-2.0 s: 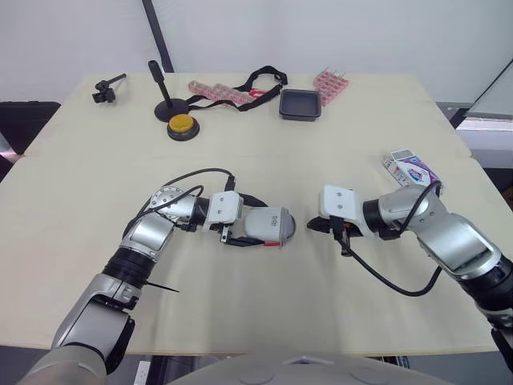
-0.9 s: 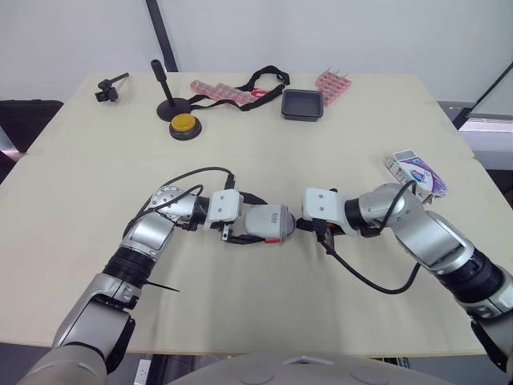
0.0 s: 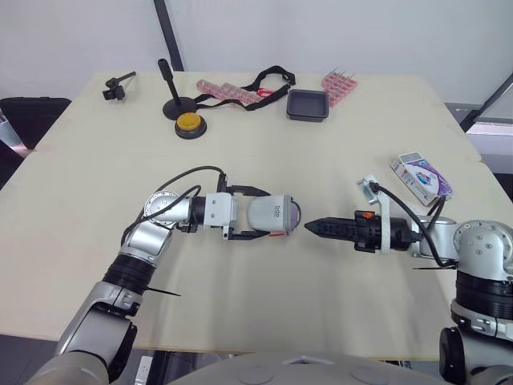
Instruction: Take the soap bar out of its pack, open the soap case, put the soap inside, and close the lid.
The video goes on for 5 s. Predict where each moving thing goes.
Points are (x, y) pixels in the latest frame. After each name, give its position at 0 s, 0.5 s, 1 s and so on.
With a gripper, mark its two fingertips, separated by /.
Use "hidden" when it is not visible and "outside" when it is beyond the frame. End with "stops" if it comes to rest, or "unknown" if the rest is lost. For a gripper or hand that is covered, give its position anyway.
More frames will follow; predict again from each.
grey soap case with red tab: (270, 214) (275, 217) (277, 219) (277, 216) (283, 220) (289, 224) (308, 217) (309, 208) (303, 207) stops
purple soap bar: (280, 214) (285, 217) (287, 219) (287, 216) (293, 218) (299, 221) (317, 212) (312, 204) (306, 203) stops
left gripper: (271, 194)/(270, 233) (277, 197)/(275, 236) (279, 199)/(277, 237) (278, 196)/(277, 235) (276, 194)/(275, 234) (274, 192)/(271, 232) (268, 190)/(268, 226) (295, 188)/(299, 224) (303, 185)/(307, 222) (302, 188)/(305, 223) (301, 196)/(305, 217)
right gripper: (309, 226)/(304, 225) (286, 228)/(281, 224) (281, 229)/(275, 226) (280, 227)/(275, 222) (286, 226)/(280, 227) (293, 226)/(287, 233) (315, 210)/(311, 229) (312, 199)/(314, 221) (306, 197)/(308, 219) stops

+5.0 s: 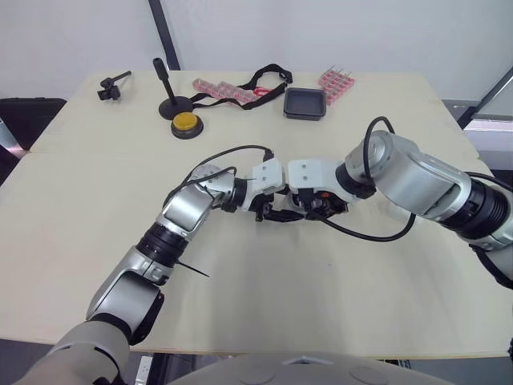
grey soap case with red tab: (300, 208) (298, 209) (296, 210) (293, 213) (287, 219) (289, 220) (290, 222) (292, 227) stops
purple soap bar: (302, 203) (300, 205) (298, 207) (295, 210) (288, 217) (290, 218) (292, 219) (293, 223) stops
left gripper: (301, 196)/(305, 217) (297, 197)/(302, 219) (294, 197)/(299, 221) (290, 200)/(295, 225) (283, 207)/(290, 232) (285, 207)/(292, 233) (286, 209)/(293, 234) (288, 214)/(294, 239) stops
right gripper: (303, 197)/(305, 218) (306, 194)/(306, 220) (309, 192)/(307, 223) (312, 193)/(308, 227) (337, 206)/(327, 240) (440, 236)/(417, 260) (500, 237)/(475, 259) (467, 190)/(450, 219) (416, 195)/(404, 222) (410, 197)/(399, 224) (410, 199)/(400, 221)

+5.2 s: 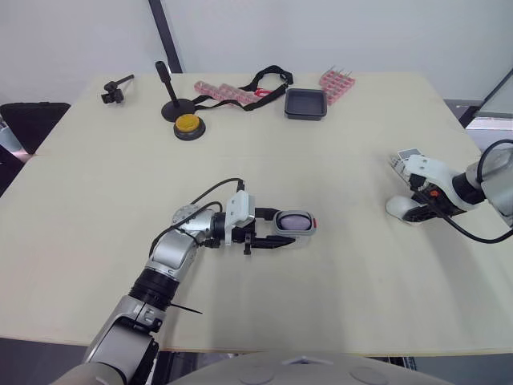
grey soap case with red tab: (294, 229) (295, 226) (298, 216) stops
purple soap bar: (296, 225) (297, 222) (301, 211) hidden hidden hidden hidden hidden hidden hidden hidden
white soap case lid: (404, 209) (341, 184) (306, 194) (304, 198) (302, 201) (301, 203) (301, 205) (300, 208) stops
left gripper: (290, 214)/(297, 240) (291, 213)/(297, 237) (296, 202)/(302, 224) stops
right gripper: (410, 200)/(402, 218) (340, 172)/(341, 197) (305, 182)/(310, 206) (303, 185)/(307, 209) (301, 189)/(305, 212) (300, 191)/(303, 214) (301, 193)/(303, 216) (300, 193)/(304, 224) (299, 190)/(303, 229) (293, 191)/(296, 227) (290, 195)/(293, 224)

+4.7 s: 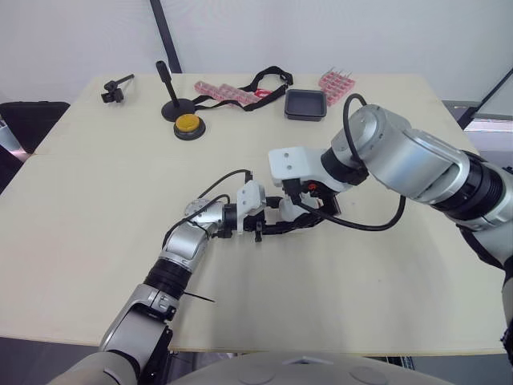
right gripper: (288, 192)/(291, 227) (292, 197)/(295, 222) (296, 195)/(298, 220) (299, 192)/(300, 218) (300, 190)/(300, 218) (297, 191)/(297, 220) (295, 192)/(298, 226) (290, 188)/(293, 218) (287, 188)/(290, 219) (285, 151)/(282, 181) (341, 173)/(341, 176)

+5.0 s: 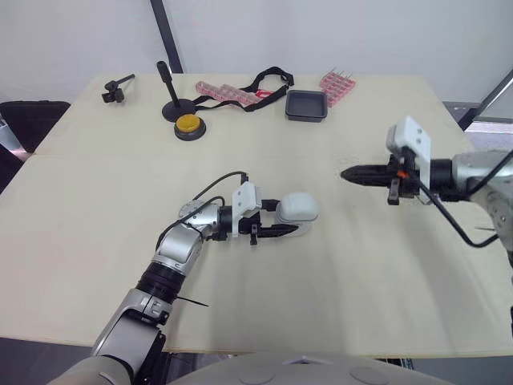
grey soap case with red tab: (294, 219) (294, 219) (294, 219) (294, 219) (294, 219) (293, 219) (294, 219) (294, 219) (294, 219) (294, 219) (288, 237)
white soap case lid: (299, 206) (298, 206) (298, 206) (298, 206) (297, 206) (297, 207) (297, 207) (297, 207) (297, 208) (296, 208) (290, 214)
left gripper: (293, 205)/(299, 227) (292, 205)/(298, 227) (292, 205)/(298, 227) (292, 205)/(298, 227) (291, 205)/(298, 227) (291, 205)/(297, 227) (292, 205)/(298, 227) (292, 205)/(298, 227) (292, 205)/(298, 227) (292, 205)/(298, 227) (288, 229)/(293, 236)
right gripper: (341, 173)/(341, 176) (331, 205)/(331, 207) (322, 206)/(322, 209) (319, 208)/(319, 211) (321, 201)/(321, 203) (326, 186)/(326, 188) (299, 189)/(299, 192) (295, 196)/(295, 198) (295, 198)/(295, 201) (296, 195)/(296, 197) (321, 202)/(319, 232)

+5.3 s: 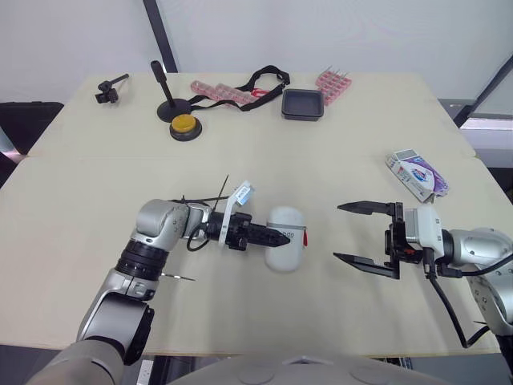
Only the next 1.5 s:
left gripper: (285, 244)/(290, 241) (287, 246)/(292, 244) (278, 236)/(285, 239) (241, 188)/(253, 211)
right gripper: (337, 207)/(333, 253) (336, 209)/(331, 254) (338, 210)/(333, 253) (352, 211)/(341, 247)

